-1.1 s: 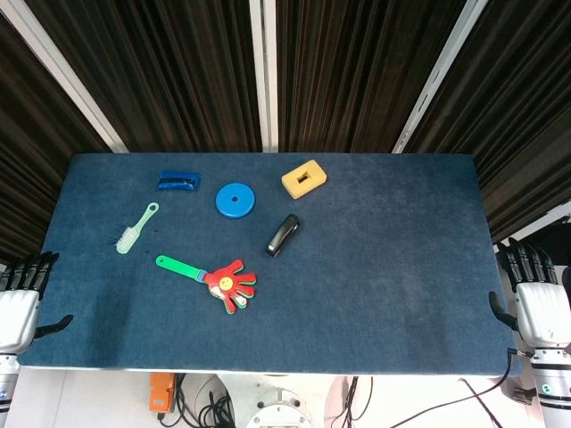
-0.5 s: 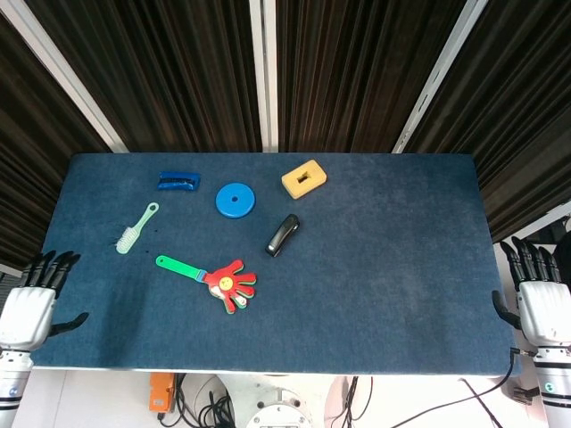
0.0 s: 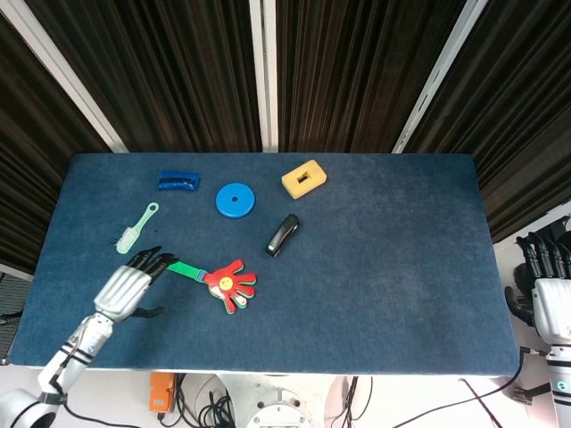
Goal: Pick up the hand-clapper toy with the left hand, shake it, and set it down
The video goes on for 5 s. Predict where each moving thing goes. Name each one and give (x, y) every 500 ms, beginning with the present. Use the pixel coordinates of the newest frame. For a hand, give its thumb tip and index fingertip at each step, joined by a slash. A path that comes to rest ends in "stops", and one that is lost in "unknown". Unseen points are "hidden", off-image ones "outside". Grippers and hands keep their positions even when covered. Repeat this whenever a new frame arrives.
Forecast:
red hand-clapper toy with green handle: (213, 281) (213, 281) (213, 281) (213, 282) (212, 281) (210, 269) (206, 254) (196, 255) (187, 263) (186, 264) (187, 271)
left robot hand: (163, 309)/(178, 259) (186, 300)/(205, 259) (189, 291)/(207, 260) (193, 290)/(208, 264) (192, 288)/(205, 264) (189, 281)/(197, 257) (184, 269)/(189, 245) (174, 266)/(185, 242) (166, 268)/(174, 248) (165, 270)/(167, 253) (164, 278)/(168, 263)

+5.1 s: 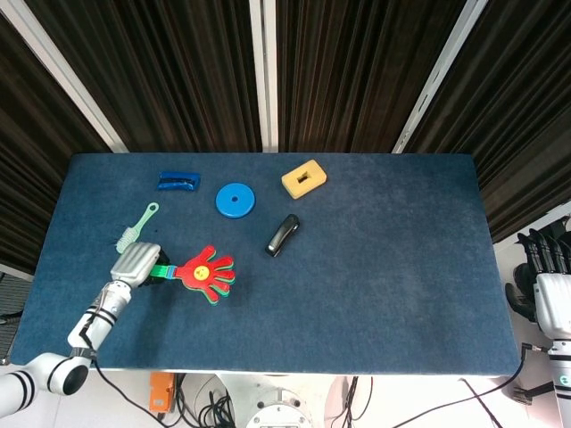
red hand-clapper toy with green handle: (187, 273) (185, 262) (155, 218) (180, 268) (183, 252) (150, 217) (186, 273) (191, 259) (164, 223) (197, 267) (205, 280)
left robot hand: (164, 279)/(168, 265) (163, 272)/(166, 256) (154, 252)/(161, 241) (154, 269)/(160, 258) (163, 265)/(167, 249) (158, 251)/(163, 236) (160, 272)/(167, 259) (171, 269)/(178, 253) (169, 257)/(176, 240) (176, 274)/(183, 257) (176, 281)/(186, 266)

